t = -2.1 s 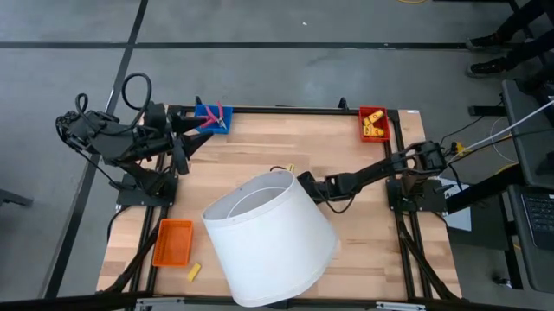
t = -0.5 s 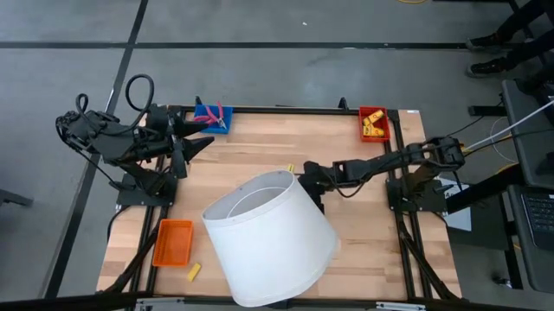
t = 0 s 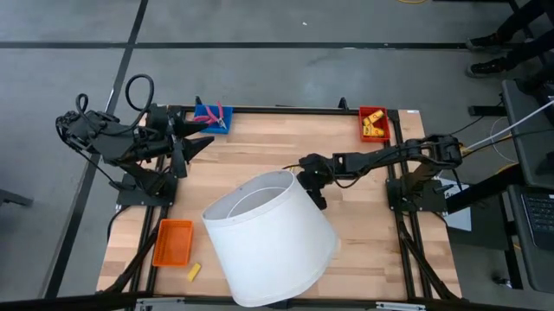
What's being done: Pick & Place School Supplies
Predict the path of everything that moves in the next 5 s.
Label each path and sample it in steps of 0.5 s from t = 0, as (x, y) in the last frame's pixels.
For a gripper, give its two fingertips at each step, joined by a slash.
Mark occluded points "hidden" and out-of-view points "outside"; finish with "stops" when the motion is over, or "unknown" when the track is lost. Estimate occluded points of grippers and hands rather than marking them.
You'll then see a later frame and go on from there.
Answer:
yellow eraser: hidden hidden hidden hidden hidden hidden (296, 156) (304, 117) (297, 113) (293, 114) (292, 114)
robot's left gripper: (209, 126)/(215, 138) (209, 126)/(215, 138) (209, 126)/(215, 138) (209, 126)/(215, 138) (209, 126)/(215, 138) (210, 127)/(215, 139) (209, 123)/(215, 137) (245, 115)/(250, 131) (276, 106)/(279, 129) (289, 107)/(290, 129) (290, 107)/(291, 126)
robot's right gripper: (297, 195)/(296, 188) (296, 192)/(294, 184) (296, 194)/(294, 187) (295, 193)/(293, 186) (295, 189)/(294, 184) (294, 186)/(294, 185) (298, 159)/(299, 158) (307, 122)/(308, 121) (299, 118)/(299, 116) (295, 120)/(296, 119) (295, 118)/(295, 117)

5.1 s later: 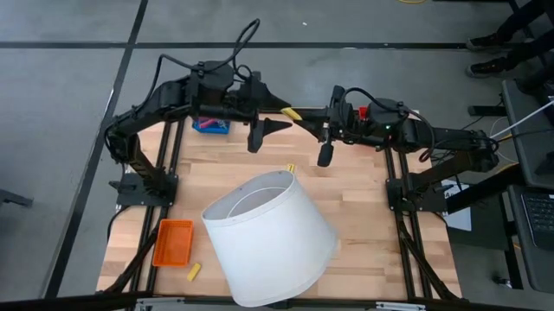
yellow eraser: (292, 114) (291, 115) (292, 116) (276, 125) (231, 144) (191, 172) hidden hidden hidden (181, 236) (181, 236)
robot's left gripper: (290, 107)/(291, 124) (291, 114)/(292, 119) (292, 119)/(293, 121) (280, 101)/(281, 103) (221, 117)/(222, 119) (194, 170)/(194, 171) (171, 222)/(172, 224) (171, 240)/(172, 242) (172, 232)/(178, 243) (175, 261)/(179, 271) (188, 279)/(196, 287)
robot's right gripper: (295, 119)/(295, 117) (294, 119)/(294, 117) (293, 119)/(293, 117) (296, 117)/(303, 98) (319, 107)/(326, 91) (319, 113)/(326, 99) (320, 117)/(326, 103) (320, 116)/(327, 103) (320, 120)/(327, 108) (319, 122)/(327, 109) (320, 126)/(327, 112)

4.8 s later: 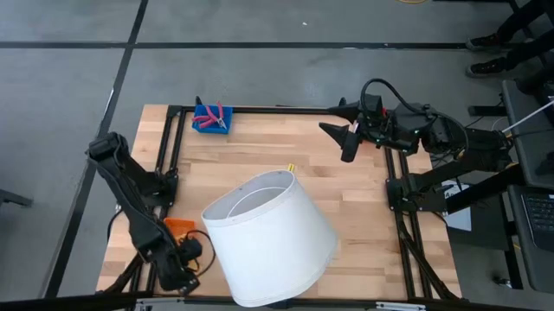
robot's left gripper: (182, 274)/(188, 284) (193, 275)/(203, 283) (193, 269)/(202, 277) (190, 268)/(198, 277) (193, 265)/(200, 275) (190, 270)/(196, 280) (192, 269)/(197, 278) (198, 271)/(199, 273) (201, 269)/(202, 271) (200, 264)/(206, 273) (199, 268)/(204, 276)
robot's right gripper: (319, 124)/(327, 111) (325, 124)/(332, 110) (336, 122)/(342, 108) (336, 123)/(343, 109) (339, 121)/(346, 107) (341, 122)/(347, 108) (341, 123)/(347, 109) (341, 123)/(347, 109) (341, 123)/(347, 109) (341, 123)/(347, 109) (347, 122)/(353, 108)

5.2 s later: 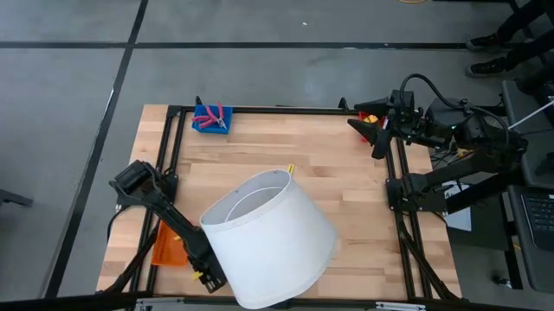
yellow eraser: (200, 273) (200, 273) (200, 272) hidden hidden hidden hidden hidden hidden hidden (183, 228)
robot's left gripper: (198, 270)/(203, 279) (197, 271)/(201, 278) (199, 268)/(201, 271) (204, 252)/(207, 256) (209, 225)/(211, 228) (205, 197)/(207, 201) (199, 162)/(202, 166) (195, 162)/(197, 165) (184, 190)/(185, 193) (172, 216)/(173, 220) (167, 235)/(169, 239)

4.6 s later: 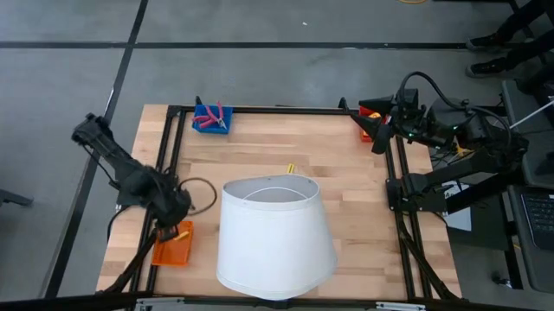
robot's left gripper: (168, 222)/(169, 226) (167, 236)/(168, 240) (167, 230)/(172, 239) (193, 202)/(198, 209) (215, 154)/(220, 158) (218, 135)/(222, 138) (219, 132)/(224, 133) stops
robot's right gripper: (351, 116)/(359, 103) (351, 113)/(359, 101) (351, 114)/(358, 102) (351, 114)/(359, 102) (353, 108)/(360, 98) (336, 171)/(343, 160) (315, 167)/(323, 168) (299, 172)/(307, 172) (283, 172)/(291, 172) (285, 168)/(293, 169) (286, 169)/(294, 169)

